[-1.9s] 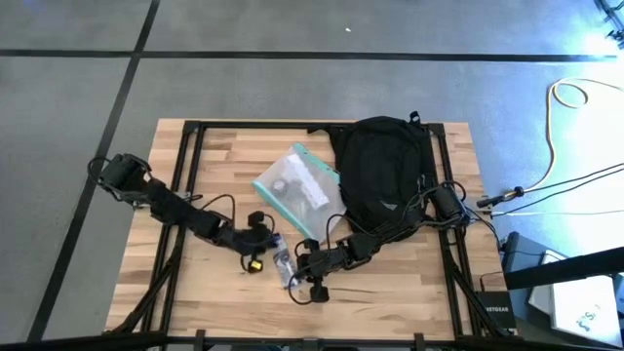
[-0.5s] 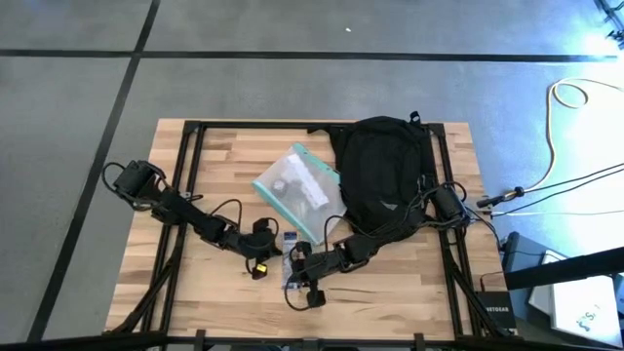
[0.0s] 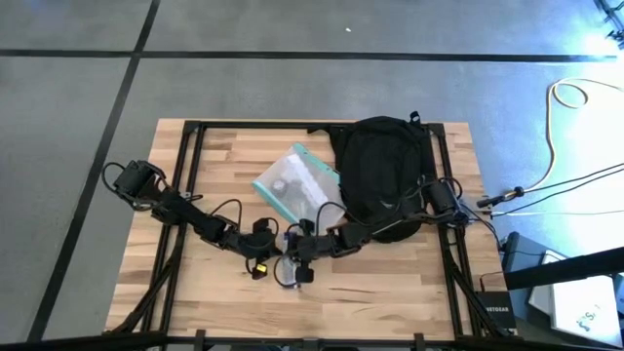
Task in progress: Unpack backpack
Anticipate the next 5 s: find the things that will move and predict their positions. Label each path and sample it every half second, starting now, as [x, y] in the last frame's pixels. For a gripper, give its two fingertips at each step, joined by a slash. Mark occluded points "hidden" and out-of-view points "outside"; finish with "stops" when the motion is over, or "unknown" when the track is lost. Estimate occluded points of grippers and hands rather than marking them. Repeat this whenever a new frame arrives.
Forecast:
slim blue and silver package: [291, 260] [293, 275] [305, 288] [326, 287] [361, 276] [379, 269] stops
robot's right gripper: [286, 252]/[286, 252] [291, 271]/[291, 271] [302, 281]/[302, 281] [323, 282]/[323, 282] [362, 266]/[362, 266] [377, 268]/[377, 268] [335, 254]/[335, 253] [303, 250]/[303, 237] [312, 237]/[313, 226] [310, 241]/[313, 229] [311, 236]/[313, 230]

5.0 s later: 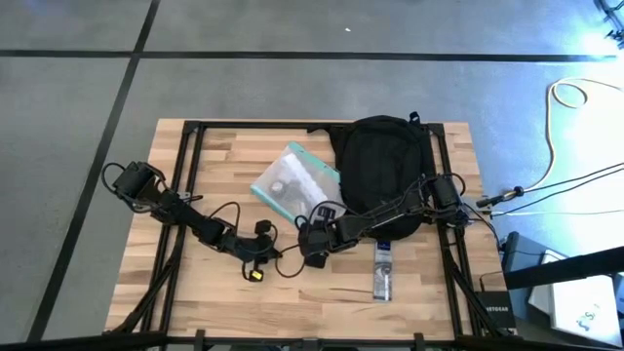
translucent pouch with teal trim: [298, 193] [299, 197] [299, 202] [299, 202] [299, 202] [301, 203] [304, 206] [306, 209] [305, 216] [303, 224] [303, 224]
clear pack with light blue item: [294, 197] [294, 201] [294, 208] [294, 208] [294, 208] [297, 210] [300, 215] [304, 219] [307, 228] [310, 236] [310, 236]
small round clear container: [277, 188] [276, 194] [274, 202] [274, 202] [274, 202] hidden hidden hidden hidden hidden hidden
robot's left gripper: [282, 255]/[282, 255] [282, 254]/[282, 254] [282, 240]/[282, 240] [277, 221]/[277, 227] [278, 202]/[279, 218] [287, 207]/[288, 215] [300, 210]/[300, 210] [301, 221]/[301, 221] [306, 245]/[306, 245] stops
robot's right gripper: [311, 236]/[313, 230] [313, 244]/[313, 244] [326, 274]/[326, 274] [324, 272]/[324, 272] [324, 271]/[324, 270] [300, 281]/[300, 280] [289, 246]/[290, 245] [322, 241]/[322, 241] [338, 232]/[338, 232] [332, 235]/[332, 235] [324, 245]/[328, 234]

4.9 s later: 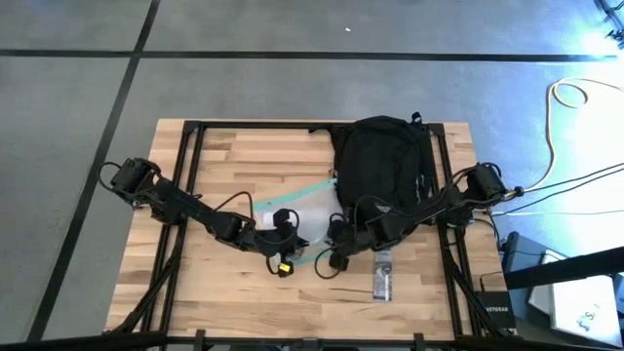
slim blue and silver package: [383, 271] [383, 271] [383, 276] [382, 282] stops
black backpack: [383, 177] [383, 177] [384, 182] [385, 187] stops
clear pack with light blue item: [310, 236] [312, 236] [311, 242] [311, 250] [312, 265] [335, 293] [367, 287] [381, 277] stops
robot's right gripper: [324, 241]/[327, 234] [330, 244]/[333, 232] [332, 247]/[333, 240] [329, 259]/[329, 258] [318, 274]/[318, 274] [344, 317]/[344, 317] [378, 295]/[378, 295] [385, 285]/[387, 281] [350, 281]/[357, 264] [298, 277]/[298, 255] [281, 268]/[284, 247]

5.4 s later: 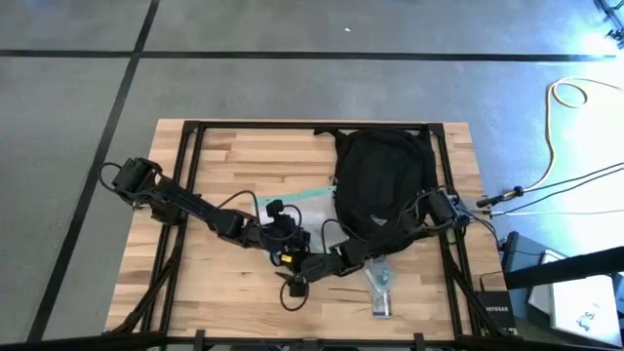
robot's right gripper: [275, 269]/[278, 248] [280, 270]/[283, 249] [277, 275]/[278, 254] [275, 267]/[278, 246] [275, 266]/[277, 245] [276, 265]/[278, 245] [275, 261]/[277, 240] [278, 266]/[279, 245] [283, 273]/[283, 252] [298, 281]/[297, 260] [298, 276]/[299, 259]

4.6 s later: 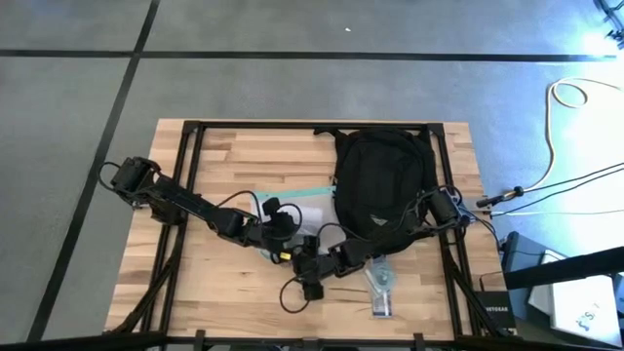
small round clear container: hidden hidden hidden hidden hidden hidden hidden [299, 283] hidden hidden [398, 271]
robot's right gripper: [299, 282]/[299, 262] [298, 274]/[299, 258] [296, 269]/[300, 246] [288, 262]/[293, 240] [279, 262]/[284, 241] [281, 261]/[286, 242] [283, 266]/[286, 248] [299, 292]/[298, 273] [324, 294]/[326, 275] [365, 276]/[374, 258] [394, 278]/[407, 264]

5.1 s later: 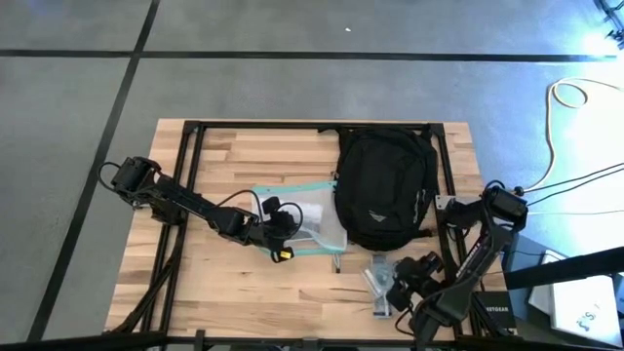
robot's right gripper: [395, 276]/[409, 263] [396, 267]/[410, 256] [392, 265]/[405, 252] [391, 267]/[409, 251] [367, 264]/[382, 244] [311, 275]/[314, 250] [288, 275]/[288, 272] [289, 252]/[290, 250] [299, 234]/[299, 234] [297, 232]/[297, 232] [294, 242]/[294, 242]

